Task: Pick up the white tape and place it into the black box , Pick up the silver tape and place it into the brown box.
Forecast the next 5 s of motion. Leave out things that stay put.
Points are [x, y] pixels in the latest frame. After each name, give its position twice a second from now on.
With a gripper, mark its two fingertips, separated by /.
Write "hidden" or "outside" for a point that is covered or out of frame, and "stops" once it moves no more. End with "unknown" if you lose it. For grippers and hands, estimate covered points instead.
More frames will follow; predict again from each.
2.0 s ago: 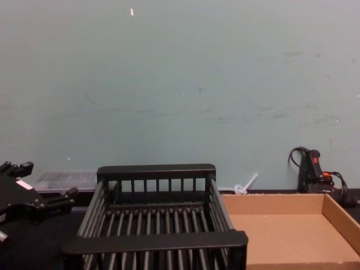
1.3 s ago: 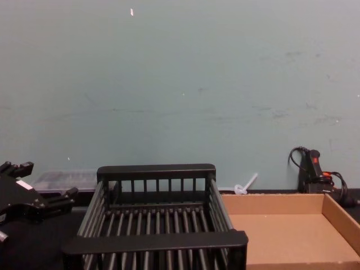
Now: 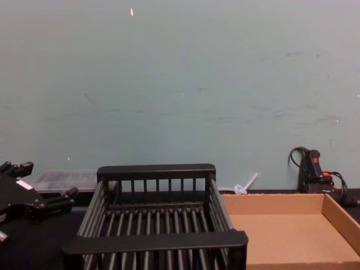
white tape roll: hidden [309, 219] [277, 211] [236, 201] [203, 192] [198, 191] [192, 227] [190, 251] stops
right gripper: outside [318, 201]/[325, 195] [286, 192]/[293, 187] [247, 182]/[253, 177] [214, 173]/[221, 169] [210, 172]/[216, 168] [203, 175]/[218, 165] [201, 177]/[227, 161] [202, 178]/[238, 156] [246, 175]/[283, 154] [277, 235]/[311, 204]

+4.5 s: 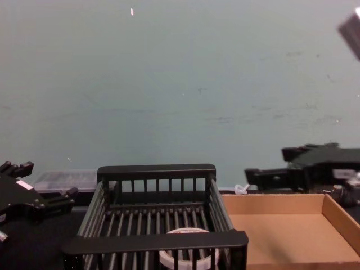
right gripper: [246, 175]/[283, 154] [277, 235]/[311, 204] [306, 265]/[332, 255] outside outside outside outside outside outside outside [285, 234]/[299, 227]

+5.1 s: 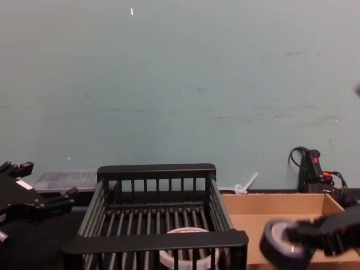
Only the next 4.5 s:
silver tape roll: [287, 246] [298, 217] [297, 228] [296, 240] stops
right gripper: [285, 234]/[299, 227] [298, 208]/[310, 202] [296, 209]/[313, 201] [294, 211]/[316, 201] [289, 213]/[321, 199] [290, 202]/[330, 185] [301, 176]/[345, 159] [320, 195]/[359, 175] [332, 209]/[359, 197] [331, 208]/[359, 197]

